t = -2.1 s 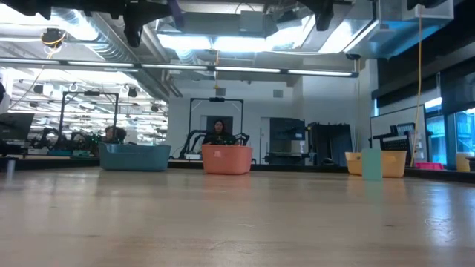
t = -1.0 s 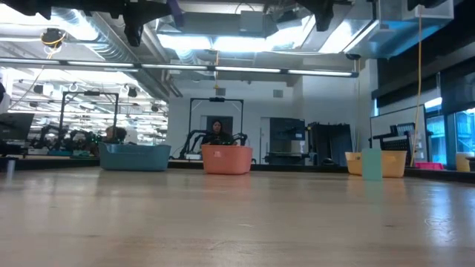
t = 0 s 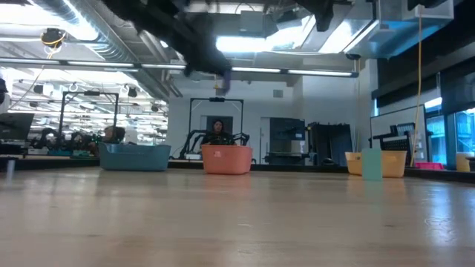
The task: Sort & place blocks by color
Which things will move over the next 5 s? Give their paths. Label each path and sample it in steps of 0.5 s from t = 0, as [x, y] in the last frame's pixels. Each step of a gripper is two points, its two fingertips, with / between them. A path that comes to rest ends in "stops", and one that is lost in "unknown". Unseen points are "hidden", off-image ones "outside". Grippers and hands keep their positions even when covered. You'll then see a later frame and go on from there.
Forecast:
purple block: [226, 76] [231, 145] [225, 154] hidden hidden hidden hidden hidden hidden hidden hidden
robot's left gripper: [229, 74]/[232, 70] [232, 142]/[236, 140] [229, 157]/[234, 155] [224, 159]/[232, 157] [226, 107]/[233, 102] [217, 28]/[218, 15] outside outside outside stops

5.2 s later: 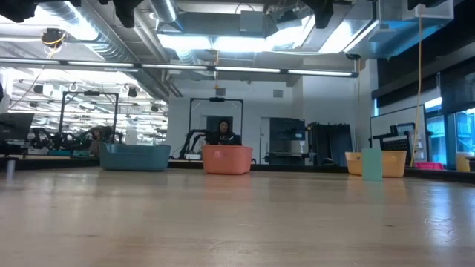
robot's left gripper: outside outside outside outside outside outside outside outside outside [179, 4]/outside [229, 10]/outside
robot's right gripper: outside outside outside outside outside outside outside [452, 159]/[447, 160] outside/[235, 13] outside outside

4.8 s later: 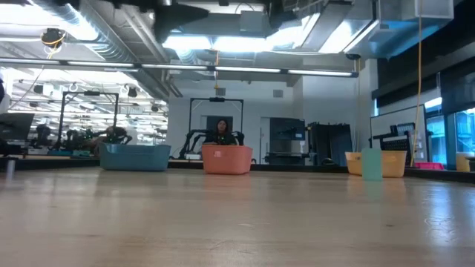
purple block: hidden hidden hidden hidden hidden [174, 7] hidden hidden [236, 141] stops
robot's left gripper: [210, 13]/outside [241, 7]/outside [239, 5]/outside [216, 15]/[216, 7] [185, 22]/[185, 14] [184, 23]/[184, 15] [210, 65]/[214, 60] [236, 139]/[241, 136] [231, 154]/[236, 152] [224, 158]/[231, 156] [223, 158]/[232, 155]
robot's right gripper: outside outside outside outside outside/[276, 27] [279, 19]/[286, 53] outside/[281, 37] [275, 5]/[283, 39] stops

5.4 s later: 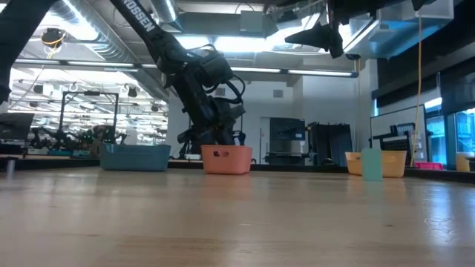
purple block: hidden hidden hidden hidden hidden hidden hidden hidden hidden [4, 178] [118, 93]
robot's left gripper: [219, 158]/[232, 154] [226, 116]/[237, 109] [222, 38]/[226, 19] outside [180, 10]/outside [179, 17]/outside [115, 62]/[90, 43] [22, 128]/outside outside outside [131, 97]/[126, 94]
robot's right gripper: [275, 6]/[284, 40] [275, 7]/[284, 41] [275, 6]/[283, 39] outside/[278, 25] outside/[278, 23] outside/[277, 21] outside/[278, 21] outside/[278, 23] outside/[279, 28] stops

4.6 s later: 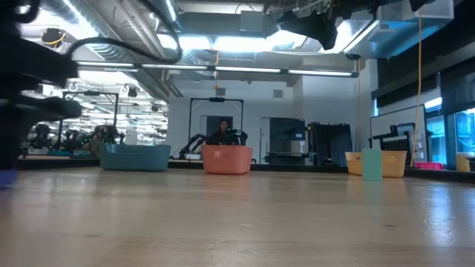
purple block: [4, 178] [146, 71] [200, 24] [209, 17] [208, 15] [207, 12] [206, 9] [206, 7] [209, 5] [211, 3] [227, 6]
robot's left gripper: [5, 182]/outside [162, 70]/[160, 65] [212, 16]/[212, 8] [216, 11]/[216, 2] [216, 6]/outside [214, 1]/outside [214, 1]/outside outside outside outside [244, 0]/outside
robot's right gripper: outside/[279, 28] outside/[279, 27] outside/[279, 25] outside/[279, 26] outside/[279, 26] outside/[279, 26] outside/[279, 26] outside/[279, 25] outside/[279, 26] outside/[275, 28] outside/[232, 28]

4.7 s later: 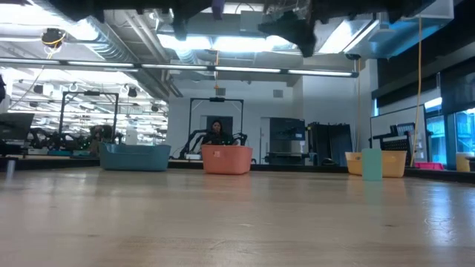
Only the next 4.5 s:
purple block: [217, 3] [234, 7] [236, 6] [244, 4] [273, 5] [290, 7] [279, 23] [259, 47] [240, 71] [229, 119]
robot's left gripper: outside outside outside outside [203, 17]/outside [175, 7]/outside stops
robot's right gripper: outside/[257, 28] outside/[230, 25] outside/[229, 17] outside/[229, 13] [268, 13]/[269, 24] [286, 3]/[286, 16] outside/[285, 13] [281, 10]/[281, 22] [235, 62]/[241, 69] [221, 133]/[229, 137]

